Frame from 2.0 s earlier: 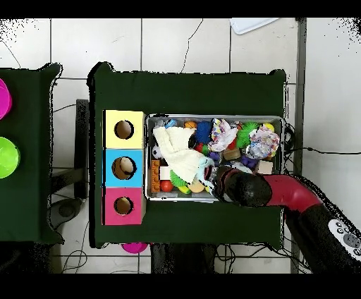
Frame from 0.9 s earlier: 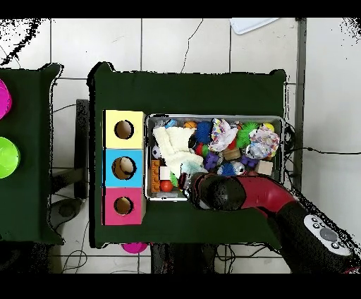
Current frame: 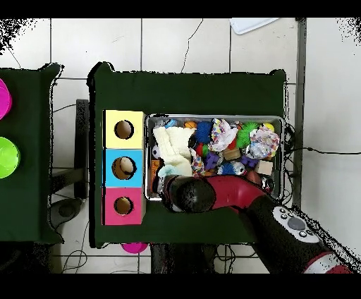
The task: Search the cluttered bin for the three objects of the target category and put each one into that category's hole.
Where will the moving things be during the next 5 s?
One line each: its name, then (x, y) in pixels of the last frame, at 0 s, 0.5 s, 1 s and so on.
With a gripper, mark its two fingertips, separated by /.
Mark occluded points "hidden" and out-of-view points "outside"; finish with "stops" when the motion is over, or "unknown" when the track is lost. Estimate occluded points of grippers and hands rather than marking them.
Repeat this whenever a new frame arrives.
mint green cloth: (173, 182) (165, 178) stops
gripper: (162, 182)/(162, 182) (157, 173)/(157, 173) (156, 173)/(166, 174) (165, 172)/(176, 173) (182, 157)/(194, 157) (207, 155)/(218, 156) (229, 167)/(240, 168) (232, 176)/(243, 176) (229, 176)/(240, 175) (230, 173)/(240, 171) (231, 167)/(241, 165)

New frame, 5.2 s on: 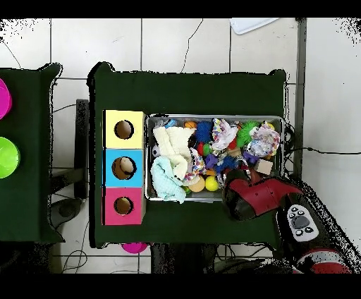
gripper: (231, 164)/(241, 161) (232, 161)/(242, 158) (232, 158)/(242, 155) (233, 158)/(243, 154) (234, 157)/(244, 154) (249, 167)/(259, 163) (259, 173)/(270, 171) (252, 171)/(263, 170) (242, 172)/(252, 171) (229, 171)/(239, 168) (232, 171)/(242, 167)

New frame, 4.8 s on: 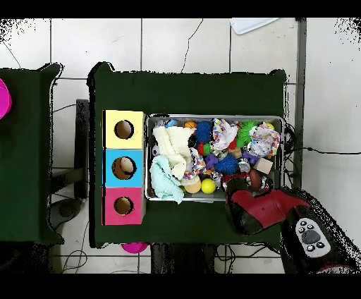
wooden cube: (263, 165) (263, 165) (264, 165) (265, 166) (268, 167) (269, 168) (269, 168) (270, 168) (270, 168) hidden hidden
green plastic bowl: hidden (0, 153) (0, 151) (0, 151) (0, 151) (0, 159) (1, 160) (3, 155) (0, 163) hidden hidden
gripper: (228, 169)/(238, 166) (234, 171)/(243, 168) (238, 169)/(248, 166) (246, 169)/(256, 166) (250, 169)/(253, 168) (251, 170)/(251, 170) (252, 169)/(252, 169) (254, 166)/(254, 166) (258, 162)/(258, 162) (263, 160)/(263, 160) (266, 161)/(266, 161)

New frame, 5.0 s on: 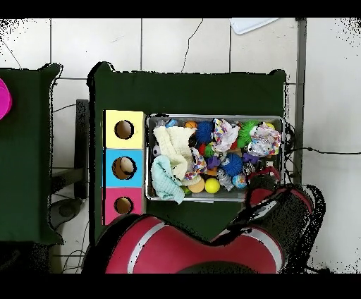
gripper: (266, 161)/(266, 161) (270, 167)/(270, 167) (269, 166)/(277, 163) (266, 159)/(276, 154) (260, 151)/(270, 147) (258, 147)/(268, 143) (257, 144)/(267, 139) (253, 135)/(262, 129) (248, 125)/(257, 119) (242, 118)/(251, 112) (238, 117)/(249, 112)

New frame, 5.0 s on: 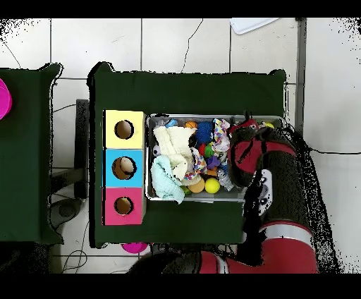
crumpled dotted paper: (225, 134) (225, 134) (225, 134) (225, 134) (225, 134) (225, 134) (225, 134) (220, 137) (219, 139) stops
gripper: (238, 117)/(249, 112) (248, 117)/(259, 116) (248, 117)/(258, 118) (248, 117)/(258, 119) (248, 117)/(258, 119) (247, 118)/(258, 119) (246, 119)/(257, 121) (237, 131)/(247, 132) (234, 133)/(244, 134) stops

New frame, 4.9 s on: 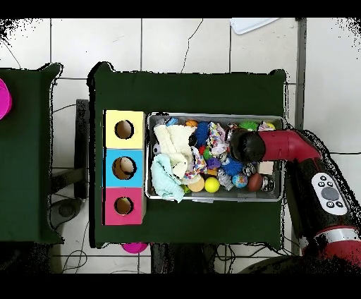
green spiky ball: (249, 130) (249, 130) (249, 130) (248, 130) (246, 130) (245, 130) (242, 132) (238, 134) (230, 135) (222, 136) (216, 137)
crumpled dotted paper: (218, 139) (216, 141) (216, 141) (215, 141) (214, 141) (214, 141) (211, 144) (207, 148) (202, 151) (199, 156) (195, 160)
gripper: (233, 134)/(243, 135) (231, 137)/(241, 138) (231, 135)/(241, 137) (228, 132)/(238, 133) (227, 129)/(236, 130) (231, 130)/(232, 130) (228, 135)/(228, 136) (227, 143)/(228, 143) (223, 144)/(223, 144) (216, 151)/(216, 151) (207, 155)/(207, 155)

